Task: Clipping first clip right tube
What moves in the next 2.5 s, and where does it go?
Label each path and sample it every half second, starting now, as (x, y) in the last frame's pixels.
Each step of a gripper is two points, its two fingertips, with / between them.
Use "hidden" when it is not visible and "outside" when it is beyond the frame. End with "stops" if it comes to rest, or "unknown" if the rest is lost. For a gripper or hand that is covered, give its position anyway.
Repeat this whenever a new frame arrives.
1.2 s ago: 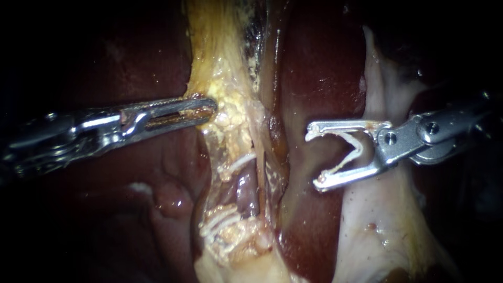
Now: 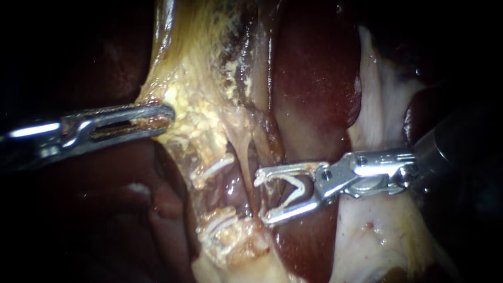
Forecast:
white surgical clip: (281, 194) (273, 198) (267, 208) (261, 218) (256, 223) (254, 222)
right gripper: (256, 174)/(263, 222) (251, 178)/(256, 225) (243, 193)/(253, 237) (235, 208)/(249, 248) (230, 219)/(240, 246) (229, 226)/(233, 235)

